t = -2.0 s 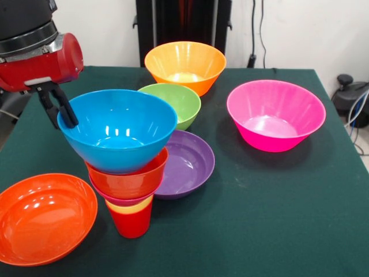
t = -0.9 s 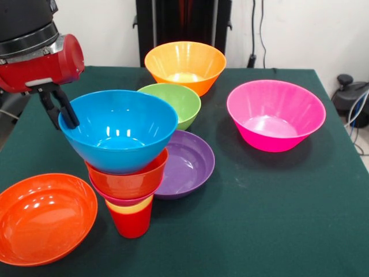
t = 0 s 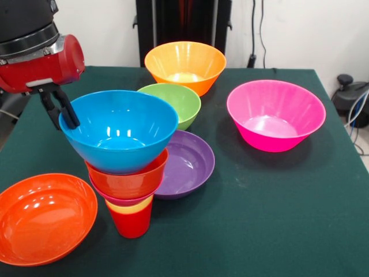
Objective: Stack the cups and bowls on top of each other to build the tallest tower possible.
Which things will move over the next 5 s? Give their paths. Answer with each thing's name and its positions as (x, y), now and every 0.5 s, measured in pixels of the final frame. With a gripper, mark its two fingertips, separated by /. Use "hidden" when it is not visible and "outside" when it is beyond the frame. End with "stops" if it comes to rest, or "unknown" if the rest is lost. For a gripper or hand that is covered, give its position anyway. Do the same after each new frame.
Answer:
blue bowl: (119, 130) (119, 130) (120, 130) (120, 130) (121, 130) (122, 130) (125, 136) stops
gripper: (71, 127)/(71, 127) (72, 127)/(72, 127) (73, 127)/(73, 127) (73, 127)/(73, 127) (73, 127)/(73, 127) (74, 127)/(74, 127) (88, 124)/(61, 129) (88, 124)/(61, 129) (88, 122)/(61, 128) (88, 109)/(61, 116) (82, 93)/(54, 101)

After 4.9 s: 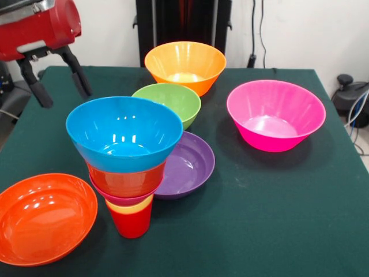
gripper: (84, 97)/(56, 104) (79, 82)/(50, 90) (78, 66)/(48, 74) (87, 43)/(54, 49) (156, 17)/(120, 19) (239, 12)/(203, 9) (228, 32)/(196, 25) (183, 59)/(153, 49) (182, 57)/(154, 46) (203, 56)/(176, 44) (201, 62)/(175, 50)

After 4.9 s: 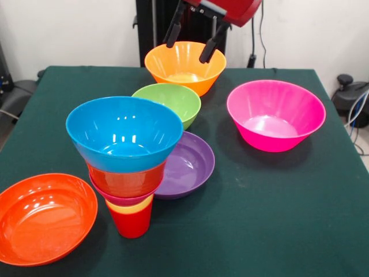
gripper: (202, 61)/(176, 49) (197, 57)/(171, 45) (184, 1)/outside outside outside outside outside outside (16, 60)/outside (27, 77)/(9, 88) (42, 95)/(24, 106)

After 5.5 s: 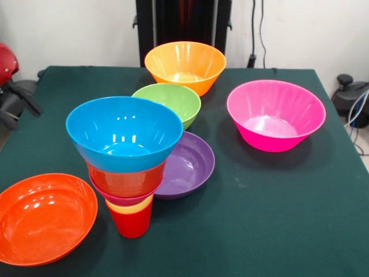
gripper: (36, 116)/(19, 126) (17, 127)/outside outside outside outside outside (4, 165)/outside (6, 166)/outside (3, 171)/outside (19, 178)/outside (27, 180)/(6, 187)

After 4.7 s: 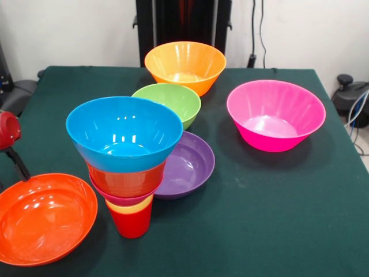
shallow red-orange bowl: (42, 219) (42, 219) (42, 219) (42, 219) (45, 214) (51, 202) (52, 203) (51, 202) (33, 196) (3, 180) (1, 127)
gripper: (24, 179)/(3, 186) (27, 180)/(7, 187) (30, 181)/(10, 188) (33, 185)/(14, 192) (33, 187)/(13, 193) (25, 190)/(18, 192) (20, 191)/(20, 191) (18, 191)/(18, 191) outside outside outside

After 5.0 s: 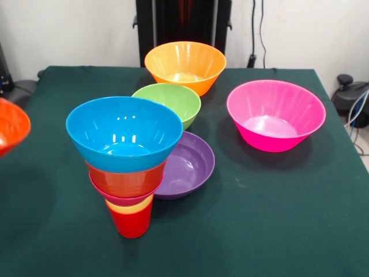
shallow red-orange bowl: (1, 127) (0, 72) (0, 34) (2, 9) (15, 1) (42, 0) (72, 0) (78, 0) (72, 0) (62, 7) (74, 16)

